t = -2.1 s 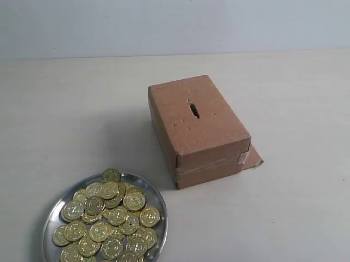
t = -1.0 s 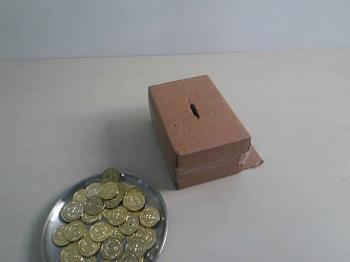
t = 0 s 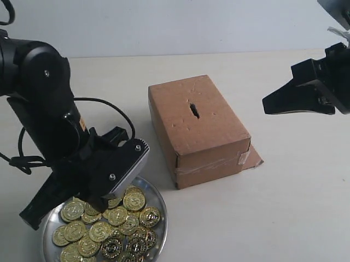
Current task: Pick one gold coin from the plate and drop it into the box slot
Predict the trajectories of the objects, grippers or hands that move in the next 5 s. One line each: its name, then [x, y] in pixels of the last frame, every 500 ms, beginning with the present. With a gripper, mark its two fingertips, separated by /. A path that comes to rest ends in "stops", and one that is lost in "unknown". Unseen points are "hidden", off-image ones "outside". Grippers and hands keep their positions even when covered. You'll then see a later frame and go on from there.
robot's left gripper: [103, 207]/[102, 207] [100, 219]/[100, 219] [115, 206]/[75, 225] [117, 210]/[77, 226] [119, 212]/[80, 227] [122, 227]/[85, 239] [116, 234]/[78, 245] [116, 226]/[79, 235] [118, 223]/[81, 232] [112, 224]/[86, 230] [117, 226]/[82, 236]

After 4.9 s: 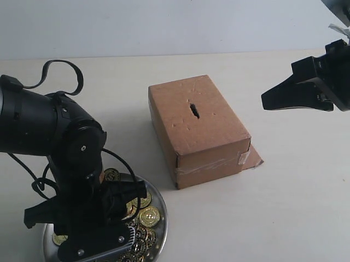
gold coin: hidden hidden hidden hidden hidden hidden hidden [107, 173] [120, 165] [139, 145] [168, 123]
robot's left gripper: [117, 225]/[81, 235] [116, 227]/[84, 236] [114, 228]/[85, 236] [113, 228]/[87, 235] [116, 223]/[90, 232] [122, 172]/[103, 194] [107, 151]/[96, 181] [112, 151]/[102, 182] [125, 143]/[119, 174] [125, 127]/[115, 185] [36, 114]/[39, 142]
robot's right gripper: [261, 103]/[261, 103] [261, 102]/[261, 102] [261, 102]/[261, 102] [261, 102]/[261, 102] [261, 102]/[261, 102] [223, 124]/[224, 124] [144, 160]/[155, 162] [102, 160]/[129, 163] [109, 159]/[120, 160] [122, 155]/[123, 155] [180, 89]/[181, 89]

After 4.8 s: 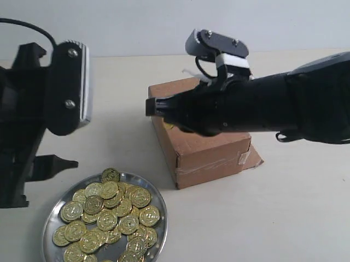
robot's left gripper: [75, 107]/[72, 161] outside outside outside outside outside outside outside outside outside outside
robot's right gripper: [163, 117]/[164, 117] [188, 91]/[188, 91] [193, 93]/[194, 93] [193, 103]/[193, 103] [190, 107]/[192, 107] [214, 38]/[218, 37] outside [326, 19]/[326, 18] outside outside outside

